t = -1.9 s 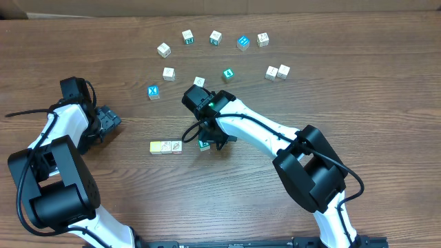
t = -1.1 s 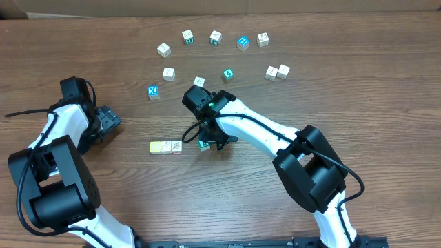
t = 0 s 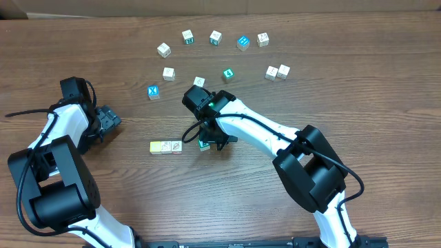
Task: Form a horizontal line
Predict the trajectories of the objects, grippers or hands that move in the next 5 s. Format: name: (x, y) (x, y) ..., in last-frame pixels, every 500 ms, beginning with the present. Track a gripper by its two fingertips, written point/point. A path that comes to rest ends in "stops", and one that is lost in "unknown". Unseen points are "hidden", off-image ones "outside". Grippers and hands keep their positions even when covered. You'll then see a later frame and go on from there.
robot's right gripper: (218, 138)/(220, 138) (218, 137)/(220, 137) (219, 137)/(221, 137) (219, 136)/(221, 136) (219, 136)/(221, 136) (219, 135)/(221, 136) (222, 134)/(222, 134) stops

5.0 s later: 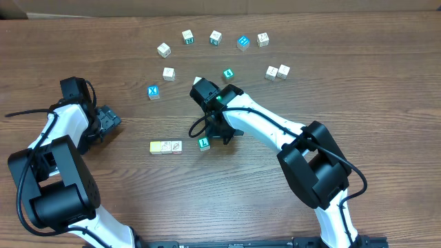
robot's right gripper: (223, 133)/(224, 133) (213, 140)/(213, 140) (210, 141)/(210, 141) (210, 141)/(210, 141) (211, 141)/(212, 140) (214, 140)/(215, 140) (214, 139)/(216, 139) stops

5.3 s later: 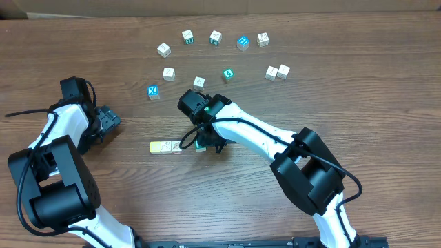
robot's right gripper: (217, 139)/(219, 139) (218, 139)/(219, 139) (221, 137)/(222, 137) (221, 137)/(222, 137) (221, 137)/(222, 137) (219, 137)/(220, 137) (212, 141)/(213, 141) (208, 142)/(209, 142) (209, 144)/(210, 144) (202, 144)/(204, 144) (203, 145)/(205, 145)

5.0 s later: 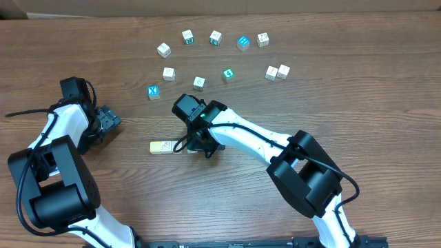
robot's right gripper: (203, 145)/(205, 145) (199, 145)/(200, 146) (198, 146)/(199, 146) (197, 146)/(199, 146) (196, 146)/(198, 146) (205, 145)/(207, 146) (225, 136)/(227, 136) (237, 121)/(266, 125) (250, 119)/(279, 124) (258, 104)/(286, 114) (250, 90)/(278, 102)

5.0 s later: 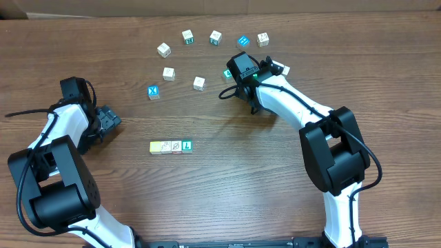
robot's left gripper: (88, 146)/(113, 125) (88, 146)/(113, 125) (88, 146)/(113, 125) (88, 146)/(113, 125) (88, 146)/(113, 125) (88, 146)/(113, 125) (87, 144)/(111, 123) (74, 126)/(100, 103) (78, 108)/(110, 91) (99, 109)/(130, 97) (120, 132)/(152, 127)

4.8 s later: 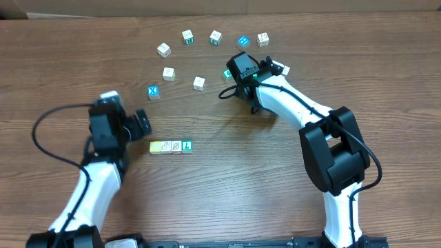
robot's left gripper: (112, 124)/(144, 116) (125, 147)/(156, 144) (126, 156)/(157, 152) (128, 164)/(159, 161) (125, 168)/(158, 165) (121, 149)/(157, 150) (116, 145)/(154, 146) (116, 145)/(154, 146) (115, 144)/(153, 145) (95, 137)/(137, 134) (107, 148)/(143, 142)

